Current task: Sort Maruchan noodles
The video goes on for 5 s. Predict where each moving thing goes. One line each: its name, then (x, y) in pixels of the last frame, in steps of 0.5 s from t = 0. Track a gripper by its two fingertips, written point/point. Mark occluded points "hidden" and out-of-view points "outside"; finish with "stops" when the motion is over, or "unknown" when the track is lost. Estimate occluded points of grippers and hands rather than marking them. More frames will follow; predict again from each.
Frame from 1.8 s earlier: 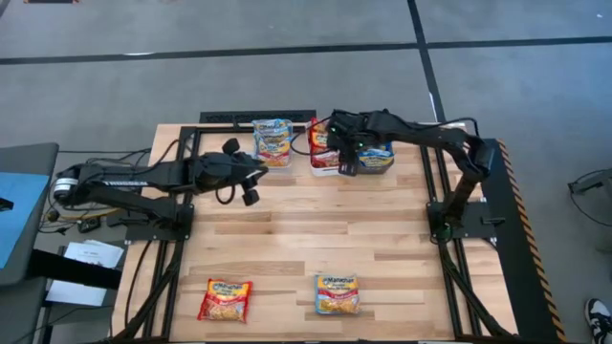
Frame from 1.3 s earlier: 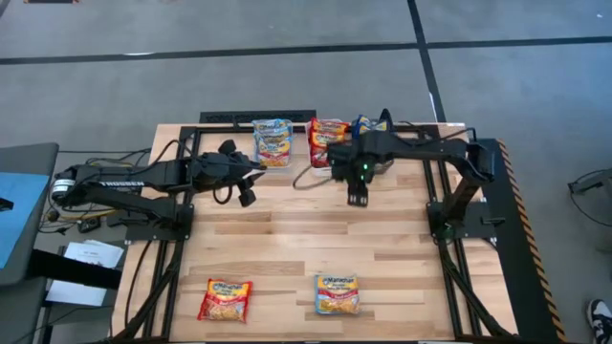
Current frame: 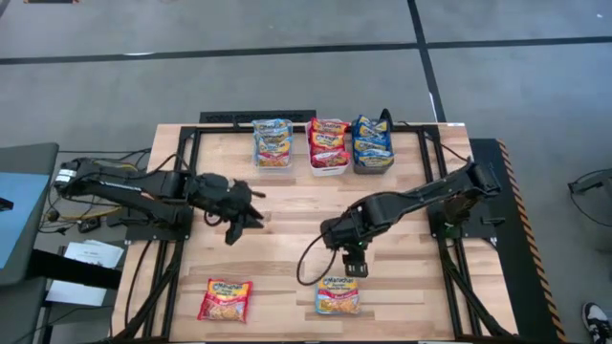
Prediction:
light blue Maruchan noodle packet: (337, 294) (337, 294) (337, 296) (336, 293) (326, 268) (316, 240) (294, 198) (277, 161) (274, 135) (276, 133) (275, 139)
robot's left gripper: (265, 216)/(265, 223) (259, 235)/(258, 243) (258, 240)/(256, 248) (258, 238)/(257, 246) (259, 235)/(258, 243) (262, 217)/(262, 225) (258, 182)/(262, 190) (256, 169)/(260, 176) (256, 168)/(260, 175) (247, 146)/(252, 152) (258, 150)/(263, 155)
robot's right gripper: (347, 263)/(346, 248) (344, 280)/(343, 266) (340, 287)/(339, 273) (342, 288)/(342, 278) (339, 275)/(339, 275) (323, 236)/(323, 236) (302, 193)/(302, 193) (286, 156)/(286, 156) (287, 122)/(287, 122) (283, 124)/(283, 124) (281, 133)/(281, 133)

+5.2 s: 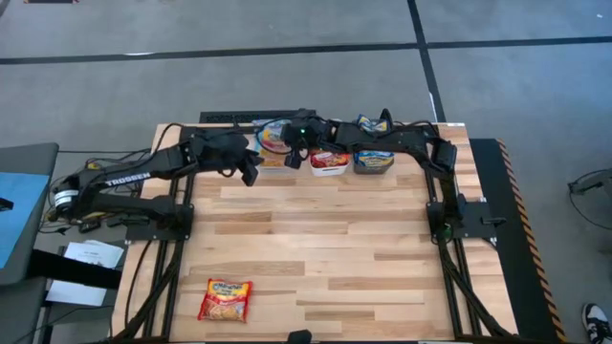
light blue Maruchan noodle packet: (274, 141) (274, 145) (274, 149) (274, 153) (274, 156) (274, 159) stops
robot's left gripper: (259, 152)/(263, 157) (265, 158)/(269, 163) (265, 162)/(270, 166) (262, 167)/(267, 171) (260, 162)/(264, 167) (257, 156)/(261, 161) (262, 147)/(267, 151) (262, 153)/(267, 157) (262, 153)/(267, 157) (254, 157)/(259, 161) (251, 174)/(255, 179)
robot's right gripper: (282, 137)/(282, 137) (284, 142)/(284, 142) (284, 145)/(284, 144) (283, 151)/(284, 143) (275, 148)/(278, 140) (277, 151)/(280, 143) (280, 154)/(282, 147) (280, 155)/(283, 148) (283, 158)/(287, 152) (283, 156)/(287, 150) (287, 169)/(290, 162)

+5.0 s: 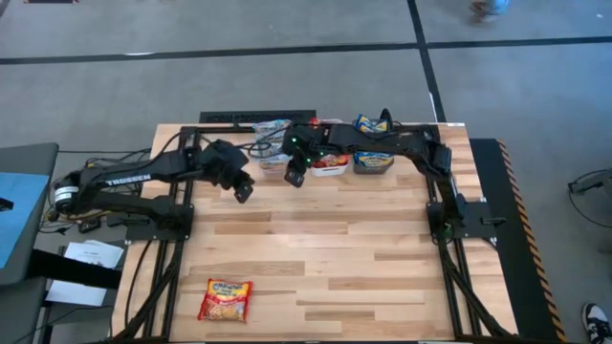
red Maruchan noodle packet: (226, 300) (226, 300) (226, 300) (226, 300) (226, 300) (226, 300) (227, 302) (230, 306) (241, 294) (254, 277) (267, 261)
robot's left gripper: (251, 174)/(255, 179) (246, 208)/(248, 215) (234, 236)/(235, 243) (220, 260)/(221, 267) (225, 274)/(224, 281) (233, 282)/(232, 293) (230, 296)/(228, 307) (230, 294)/(230, 306) (242, 286)/(242, 290) (256, 274)/(256, 274) (270, 257)/(270, 257)
robot's right gripper: (287, 169)/(290, 162) (294, 207)/(296, 200) (301, 242)/(303, 233) (302, 271)/(304, 262) (303, 279)/(305, 270) (302, 279)/(304, 268) (301, 279)/(304, 267) (301, 278)/(304, 267) (299, 276)/(304, 265) (312, 251)/(318, 242) (320, 229)/(324, 220)

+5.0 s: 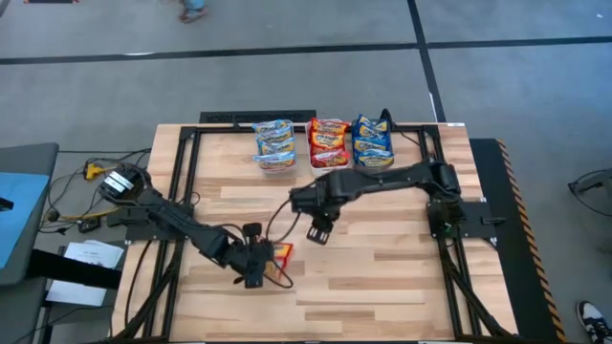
red Maruchan noodle packet: (267, 261) (271, 247) (274, 237) (281, 233) (289, 229) (296, 225) (302, 220) (303, 217) (305, 214) (305, 206) (303, 192)
robot's left gripper: (270, 257)/(270, 257) (275, 244)/(275, 244) (278, 234)/(278, 234) (280, 230)/(280, 230) (288, 228)/(288, 228) (295, 224)/(295, 224) (301, 219)/(301, 219) (305, 216)/(305, 216) (306, 214)/(306, 214) (307, 210)/(307, 210) (299, 198)/(299, 198)
robot's right gripper: (320, 229)/(324, 220) (338, 213)/(340, 205) (349, 211)/(350, 202) (357, 211)/(359, 204) (334, 213)/(337, 207) (317, 211)/(320, 204) (314, 209)/(319, 204) (311, 214)/(317, 210) (312, 214)/(316, 212) (313, 210)/(313, 210) (315, 201)/(315, 201)

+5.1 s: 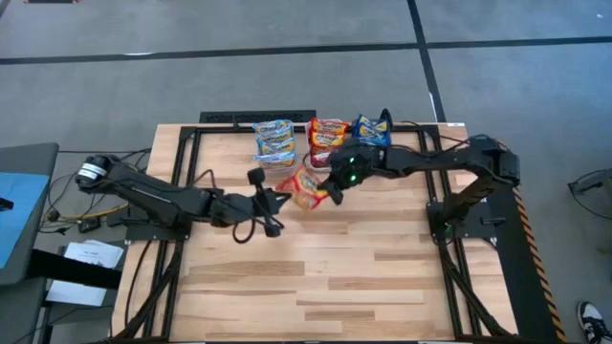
red Maruchan noodle packet: (303, 188) (322, 140) stops
robot's left gripper: (294, 194)/(294, 194) (282, 190)/(282, 190) (280, 190)/(280, 190) (279, 191)/(279, 191) (278, 191)/(278, 191) (278, 192)/(278, 192) stops
robot's right gripper: (316, 192)/(316, 192) (331, 144)/(331, 143) (342, 131)/(342, 130) (344, 136)/(344, 136) (337, 143)/(337, 143) (337, 148)/(337, 148) (334, 148)/(334, 148) (337, 145)/(337, 145) (331, 150)/(331, 150) (330, 152)/(330, 146) (336, 154)/(339, 145)

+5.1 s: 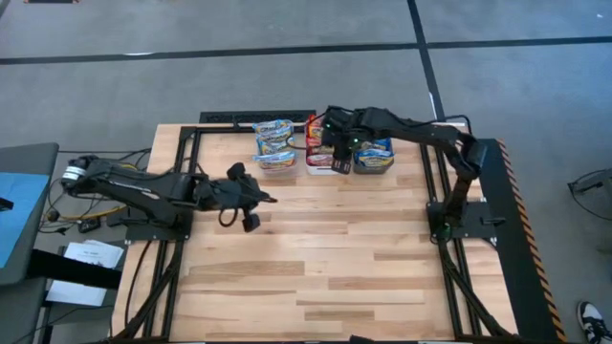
robot's left gripper: (272, 194)/(272, 194) (252, 198)/(252, 198) (244, 208)/(244, 208) (241, 211)/(241, 211) (240, 208)/(240, 208) (240, 200)/(240, 200) stops
robot's right gripper: (337, 156)/(339, 147) (332, 163)/(333, 154) (344, 187)/(345, 178) (355, 204)/(355, 195) (367, 208)/(365, 199) (376, 209)/(374, 199) (380, 207)/(379, 197) (380, 199)/(381, 189) stops

